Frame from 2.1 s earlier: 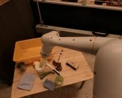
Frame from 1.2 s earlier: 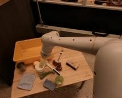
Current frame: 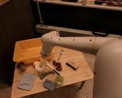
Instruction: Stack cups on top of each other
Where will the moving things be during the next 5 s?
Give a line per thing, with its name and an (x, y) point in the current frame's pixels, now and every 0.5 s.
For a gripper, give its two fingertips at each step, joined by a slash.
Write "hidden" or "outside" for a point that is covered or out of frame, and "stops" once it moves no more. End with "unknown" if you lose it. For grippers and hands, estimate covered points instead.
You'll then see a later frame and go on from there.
metal cup: (21, 67) (21, 67) (21, 67) (21, 67) (21, 67) (21, 67) (21, 67) (21, 67) (21, 66) (21, 65) (20, 64)
robot's right gripper: (40, 66)/(43, 54) (40, 66)/(43, 54) (32, 68)/(32, 55) (22, 73)/(19, 60) (23, 77)/(19, 64) (21, 78)/(17, 66) (21, 77)/(17, 66) (21, 77)/(18, 67) (21, 75)/(20, 71) (22, 70)/(22, 70) (20, 66)/(20, 66)

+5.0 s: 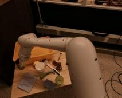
metal cup: (20, 64) (25, 58) (40, 53) (55, 52) (62, 54) (62, 56) (59, 58) (59, 62) (58, 67) (58, 73) (59, 78)
robot's right gripper: (20, 66)/(20, 66) (26, 61)/(25, 60) (39, 56)/(39, 55) (54, 55)/(54, 54) (63, 56)/(63, 55) (59, 58)/(58, 57) (58, 60)/(58, 60) (57, 64)/(57, 63) (56, 69)/(56, 68) (57, 78)/(57, 77) (58, 81)/(58, 80)

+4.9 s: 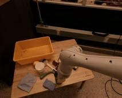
robot's right gripper: (58, 80)/(58, 79) (58, 81)/(58, 80) (58, 80)/(58, 80) (58, 80)/(58, 79) (58, 83)/(58, 74) (56, 84)/(56, 70) (57, 84)/(58, 70) (57, 84)/(58, 70) (57, 84)/(58, 70) (57, 83)/(57, 69) (58, 82)/(58, 69)

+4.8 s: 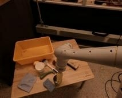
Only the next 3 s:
robot's right gripper: (58, 82)/(58, 68) (58, 82)/(59, 70) (58, 80)/(59, 68) (57, 80)/(59, 68) (57, 80)/(59, 69) (57, 81)/(58, 70) (57, 79)/(57, 74)

